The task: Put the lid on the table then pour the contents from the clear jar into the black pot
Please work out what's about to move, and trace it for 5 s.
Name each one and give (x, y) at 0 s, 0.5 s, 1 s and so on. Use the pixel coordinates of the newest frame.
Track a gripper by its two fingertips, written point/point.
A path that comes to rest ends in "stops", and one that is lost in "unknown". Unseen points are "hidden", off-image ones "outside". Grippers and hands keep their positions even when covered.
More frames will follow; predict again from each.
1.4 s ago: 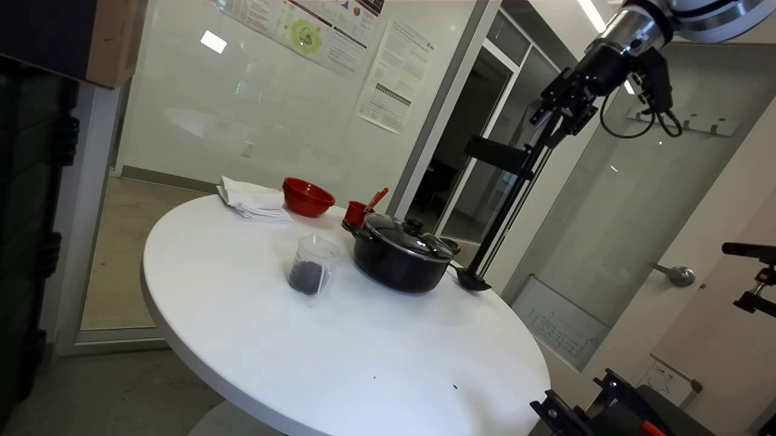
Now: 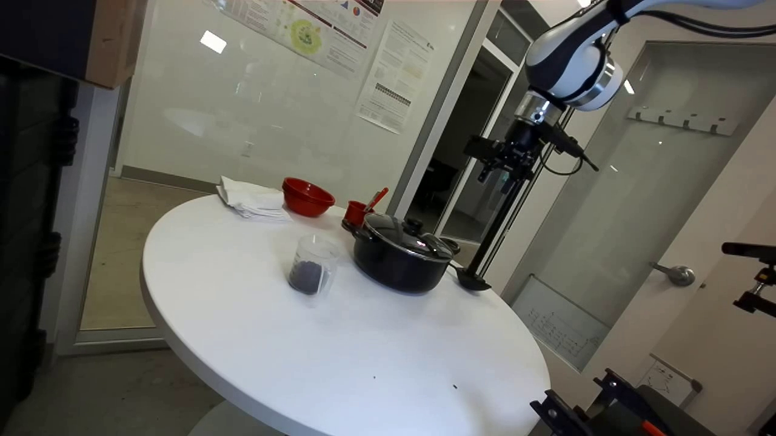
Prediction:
glass lid with black knob: (409, 236) (409, 236) (409, 236) (409, 236) (409, 236) (409, 236) (410, 231) (413, 216) (420, 183) (443, 205) (460, 239)
gripper: (504, 193)/(482, 186) (462, 206)/(441, 201) (450, 217)/(429, 215) (443, 221)/(423, 221) (429, 216)/(409, 216) (423, 225)/(404, 226) (420, 224)/(410, 224) (422, 205)/(411, 204) (429, 172)/(419, 170) (446, 176)/(438, 174) (464, 222)/(459, 226)

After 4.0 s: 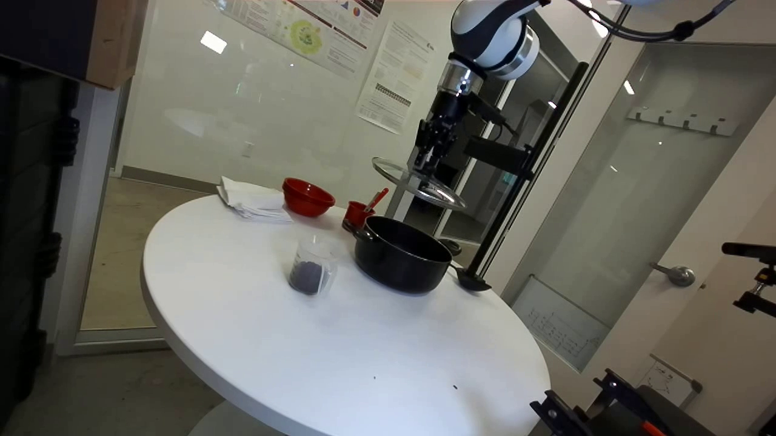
glass lid with black knob: (420, 183) (443, 205) (460, 239) (456, 287) (445, 308) (434, 331) (426, 341) (423, 343) stops
gripper: (429, 172)/(419, 170) (446, 176)/(438, 174) (464, 222)/(459, 226) (457, 265)/(454, 273) (446, 283)/(444, 294) (434, 303)/(433, 316) (429, 318)/(429, 332) (426, 310)/(425, 329) (426, 257)/(418, 267) (425, 197)/(407, 195) (408, 196)/(382, 189)

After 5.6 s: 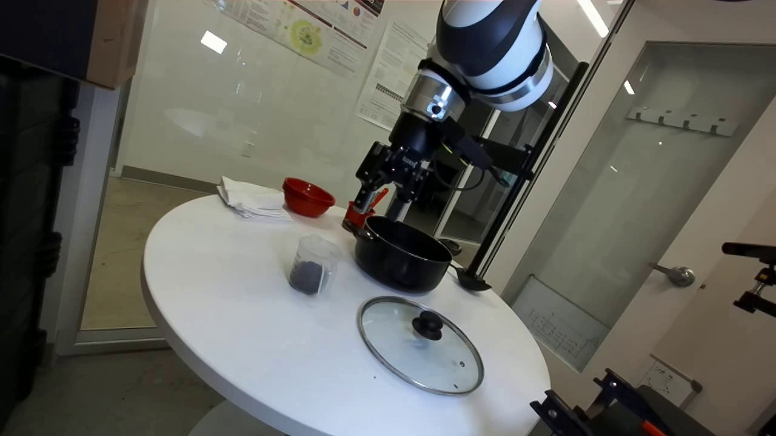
clear plastic measuring jar: (313, 266) (313, 266) (313, 266) (313, 266) (313, 266) (311, 265) (303, 258) (306, 241) (322, 197) (361, 177) (380, 194)
gripper: (389, 219)/(359, 213) (407, 236)/(377, 230) (401, 248)/(368, 241) (354, 238)/(317, 232) (346, 264)/(307, 264) (337, 265)/(310, 265) (329, 264)/(318, 264) (329, 251)/(318, 250) (342, 193)/(332, 188) (384, 176)/(375, 171) (413, 205)/(405, 200)

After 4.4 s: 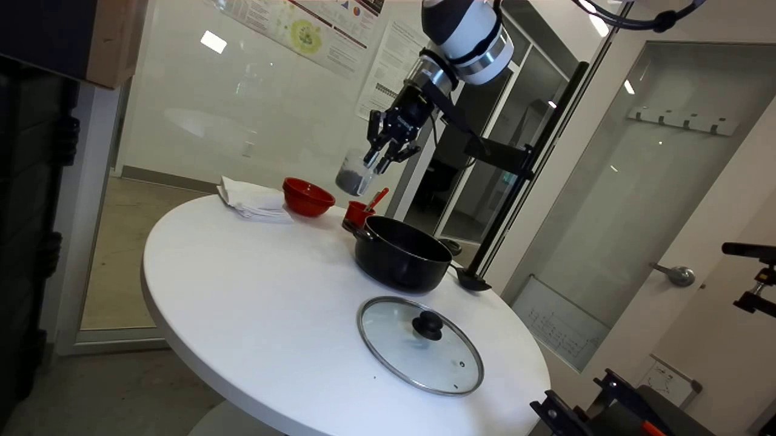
clear plastic measuring jar: (358, 173) (376, 190) (395, 208) (399, 210) (402, 210) (408, 206) (408, 199) (399, 203) (387, 211) (388, 198) (396, 168)
gripper: (375, 175)/(366, 169) (409, 198)/(401, 193) (420, 217)/(412, 210) (419, 208)/(413, 199) (417, 206)/(411, 197) (432, 200)/(428, 191) (431, 194)/(429, 185) (416, 190)/(416, 182) (404, 204)/(404, 196) (404, 193)/(404, 185) (421, 160)/(421, 154)

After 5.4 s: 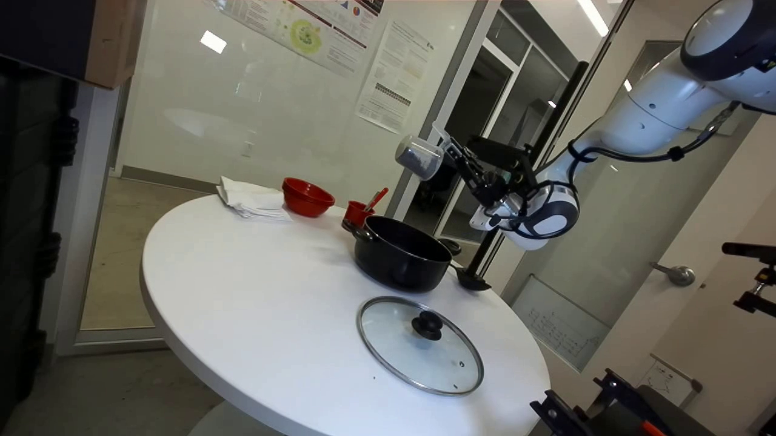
clear plastic measuring jar: (420, 156) (433, 154) (436, 160) (432, 165) (427, 170) (423, 174) (421, 168) (420, 162) (412, 150) (389, 122) (373, 134)
gripper: (446, 148)/(446, 143) (461, 145)/(460, 142) (462, 150)/(462, 147) (450, 163)/(450, 160) (440, 172)/(440, 168) (449, 169)/(450, 166) (450, 162)/(452, 160) (450, 163)/(451, 162) (444, 143)/(443, 139) (427, 100)/(424, 92) (404, 106)/(396, 94)

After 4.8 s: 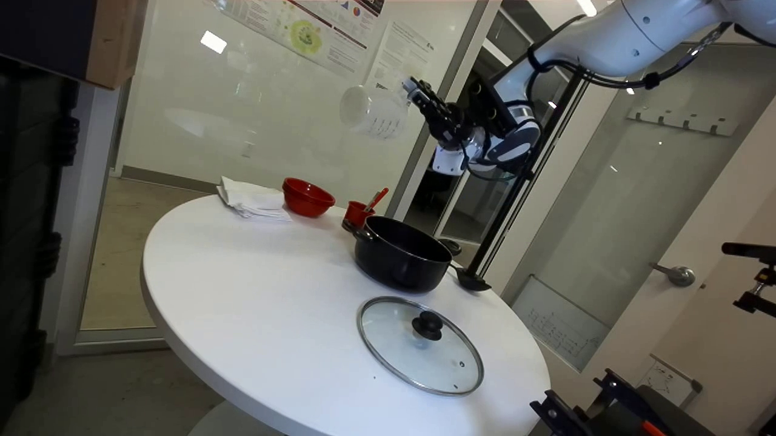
clear plastic measuring jar: (373, 111) (373, 167) (378, 225) (394, 265) (394, 266) (388, 260) (378, 253) (356, 239) (353, 251) (357, 275) (358, 276)
gripper: (412, 96)/(406, 86) (401, 124)/(389, 110) (416, 195)/(401, 184) (430, 246)/(417, 242) (412, 246)/(397, 245) (392, 231)/(376, 231) (385, 237)/(371, 236) (353, 226)/(342, 221) (354, 246)/(341, 242) (357, 281)/(344, 278) (368, 281)/(333, 276)

